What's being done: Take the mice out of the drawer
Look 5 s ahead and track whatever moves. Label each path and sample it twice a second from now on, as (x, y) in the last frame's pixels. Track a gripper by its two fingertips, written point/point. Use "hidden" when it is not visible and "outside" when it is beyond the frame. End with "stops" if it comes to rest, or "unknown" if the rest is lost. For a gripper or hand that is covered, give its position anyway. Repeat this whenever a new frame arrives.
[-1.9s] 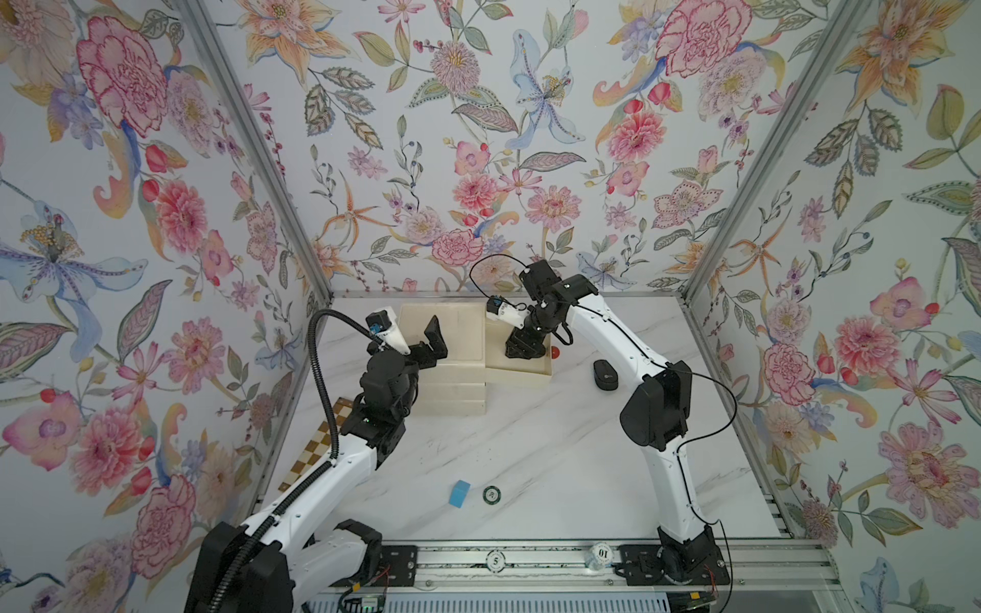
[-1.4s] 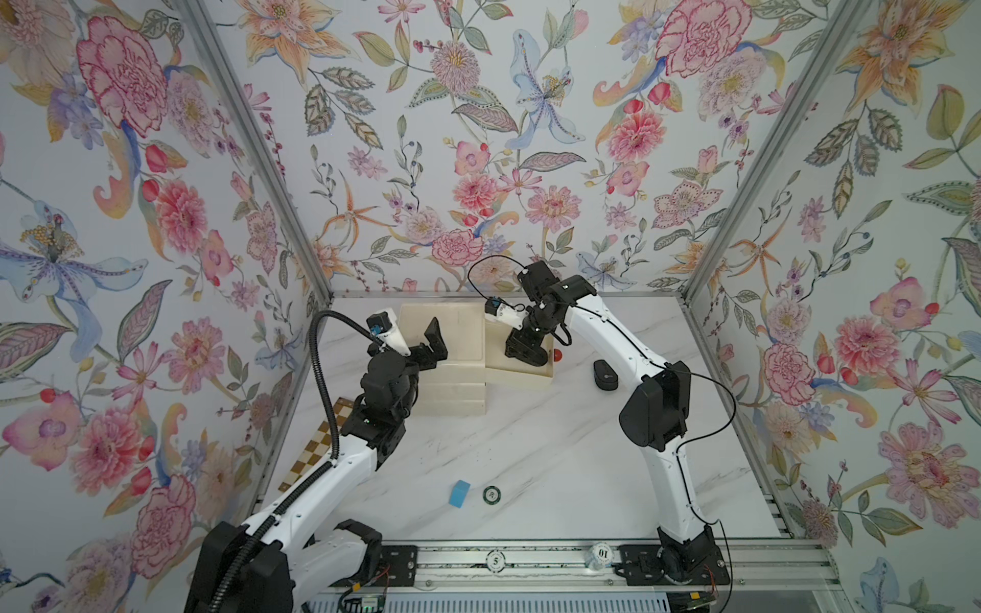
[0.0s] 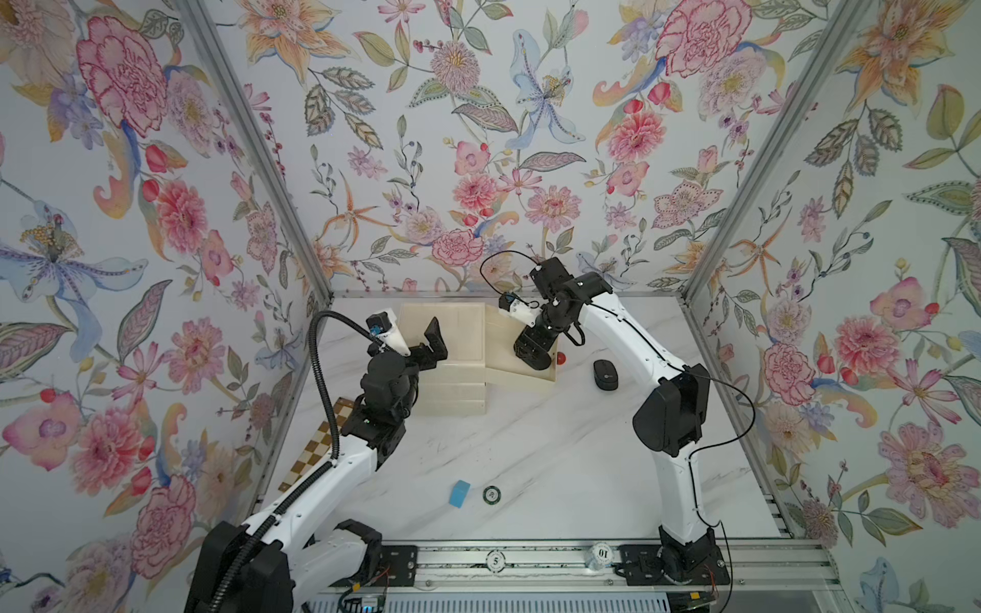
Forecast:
black computer mouse: (532, 354) (532, 354) (532, 354) (530, 351) (530, 336) (590, 317) (605, 340) (592, 357) (581, 370) stops
robot's left gripper: (396, 329)/(436, 320) (395, 331)/(436, 322) (395, 331)/(436, 322) (393, 332)/(434, 322) (393, 333)/(434, 323) (393, 333)/(433, 323) (393, 332)/(433, 322) (390, 331)/(431, 321) (389, 331)/(430, 321) (388, 333)/(429, 323) (355, 317)/(400, 306)
robot's right gripper: (518, 355)/(532, 334) (522, 358)/(537, 338) (522, 359)/(535, 340) (521, 357)/(532, 341) (517, 339)/(529, 323) (577, 304)/(596, 296) (582, 349)/(601, 347) (572, 360)/(591, 360) (570, 365)/(592, 365) (570, 357)/(597, 357) (588, 332)/(623, 334)

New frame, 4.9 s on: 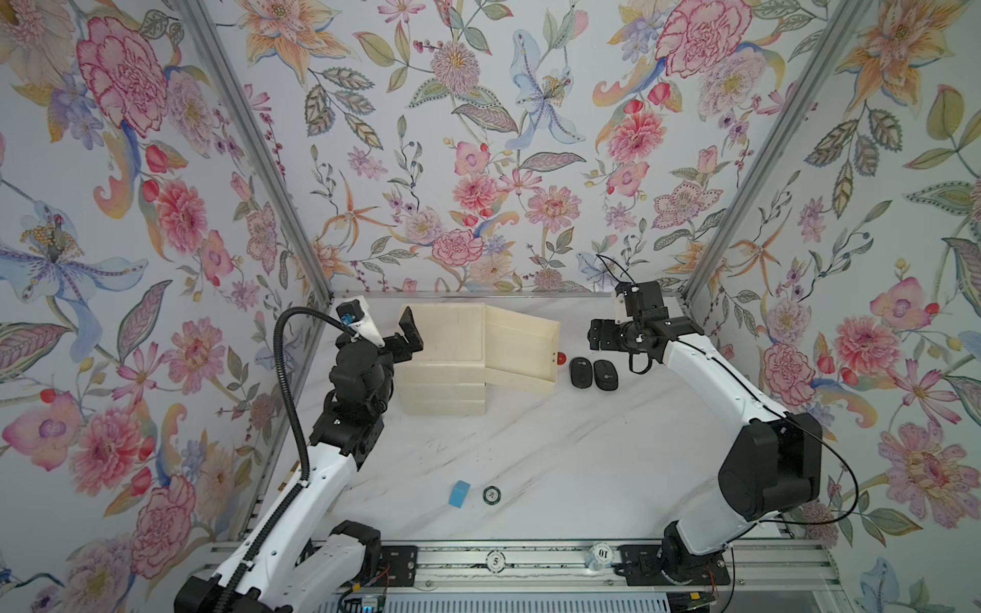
cream drawer cabinet: (440, 359) (440, 359) (440, 359) (440, 358) (440, 357) (437, 356) (433, 356) (422, 360) stops
cream drawer with red knob: (520, 346) (520, 346) (520, 346) (510, 345) (491, 342) (468, 342) (445, 342) (432, 345) stops
robot's left gripper: (364, 320)/(409, 310) (351, 326)/(395, 317) (349, 332)/(390, 325) (371, 337)/(407, 333) (399, 335)/(431, 334) (401, 331)/(433, 330) (393, 333)/(426, 329) (377, 337)/(412, 328) (367, 313)/(407, 306) (413, 300)/(458, 305) (406, 311)/(451, 312)
robot's right gripper: (589, 336)/(622, 337) (578, 321)/(615, 323) (575, 339)/(611, 341) (562, 340)/(595, 341) (532, 337)/(563, 333) (494, 339)/(521, 333) (479, 341)/(505, 335) (461, 354)/(487, 345) (475, 345)/(500, 336) (509, 328)/(527, 328) (476, 363)/(486, 366)

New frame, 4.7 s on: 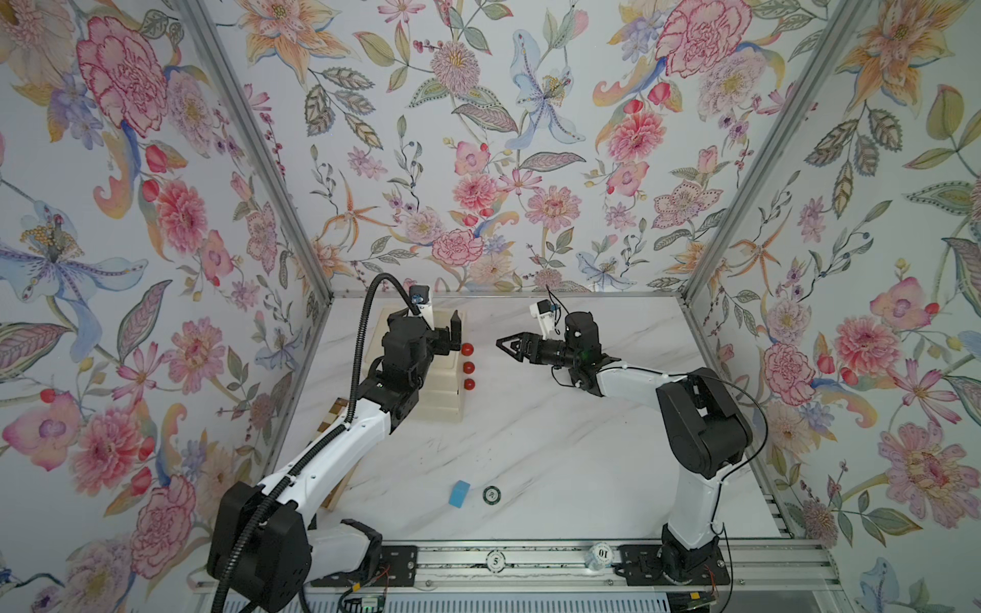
cream drawer with red knob: (432, 365) (432, 365) (432, 365) (432, 365) (456, 365) (472, 366) (480, 366) stops
robot's left gripper: (412, 309)/(456, 312) (407, 322)/(450, 321) (407, 325)/(449, 324) (407, 326)/(449, 324) (406, 327)/(448, 324) (405, 327)/(447, 324) (404, 327)/(447, 323) (405, 308)/(448, 302) (402, 310)/(445, 304) (391, 315)/(435, 308) (388, 320)/(432, 313)
robot's right gripper: (497, 343)/(510, 345) (471, 365)/(479, 368) (465, 364)/(471, 367) (464, 367)/(469, 369) (488, 366)/(492, 367) (515, 367)/(521, 370) (512, 347)/(530, 346) (508, 343)/(527, 341) (495, 349)/(513, 326) (477, 369)/(486, 346) (477, 367)/(487, 342)

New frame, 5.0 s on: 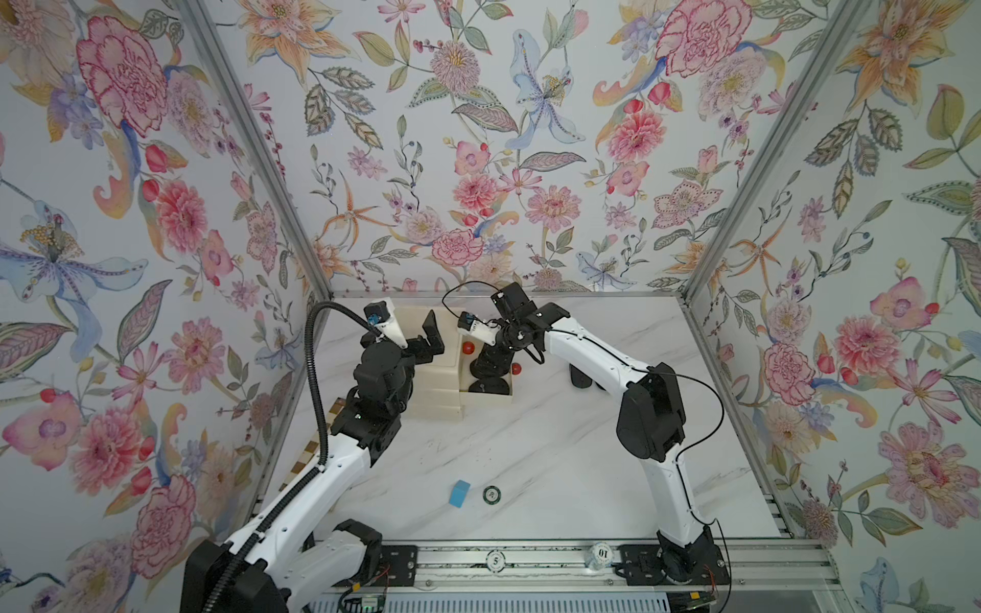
robot's right gripper: (477, 367)/(487, 342) (485, 370)/(496, 347) (484, 377)/(493, 352) (487, 359)/(503, 335) (499, 354)/(525, 340) (512, 365)/(539, 352) (521, 366)/(547, 350) (504, 366)/(519, 342) (498, 372)/(508, 347) (494, 380)/(503, 354) (494, 377)/(503, 354)

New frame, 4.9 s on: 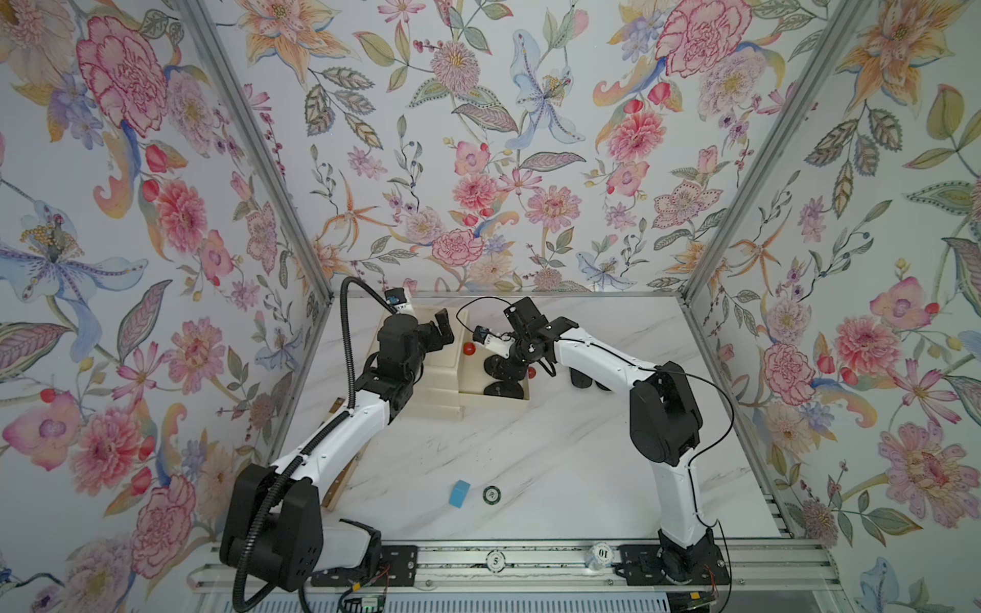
black computer mouse: (503, 368) (503, 368) (503, 368) (503, 370) (504, 366) (510, 353) (550, 359) (601, 391) (603, 406) (604, 412) (613, 416)
robot's right gripper: (495, 376)/(504, 354) (493, 376)/(502, 354) (492, 377)/(502, 352) (492, 382)/(500, 357) (490, 376)/(497, 358) (489, 364)/(498, 346) (541, 328)/(559, 315) (589, 396)/(611, 391) (586, 397)/(608, 394) (588, 403)/(610, 400) (601, 407)/(623, 406)

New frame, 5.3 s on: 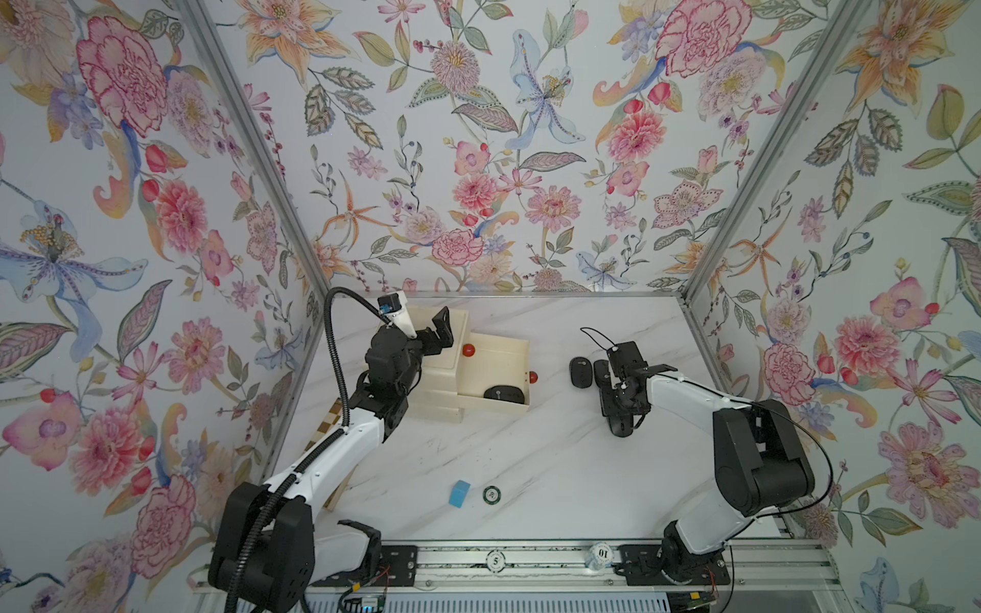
black computer mouse: (503, 395) (503, 395) (503, 395) (503, 395) (503, 395) (503, 395) (503, 395) (501, 386) (499, 377) stops
robot's left gripper: (407, 315)/(446, 309) (404, 315)/(443, 309) (403, 321)/(443, 316) (403, 328)/(443, 324) (404, 330)/(444, 328) (405, 330)/(445, 329) (404, 330)/(444, 328) (403, 330)/(443, 326) (400, 328)/(440, 324) stops
robot's right gripper: (605, 408)/(627, 407) (599, 404)/(630, 402) (529, 346)/(555, 326) (496, 356)/(515, 330) (492, 365)/(505, 338) (493, 385)/(503, 358) (496, 401)/(502, 380) (497, 406)/(503, 386) (494, 387)/(504, 367) (494, 373)/(507, 354) (491, 374)/(501, 353)

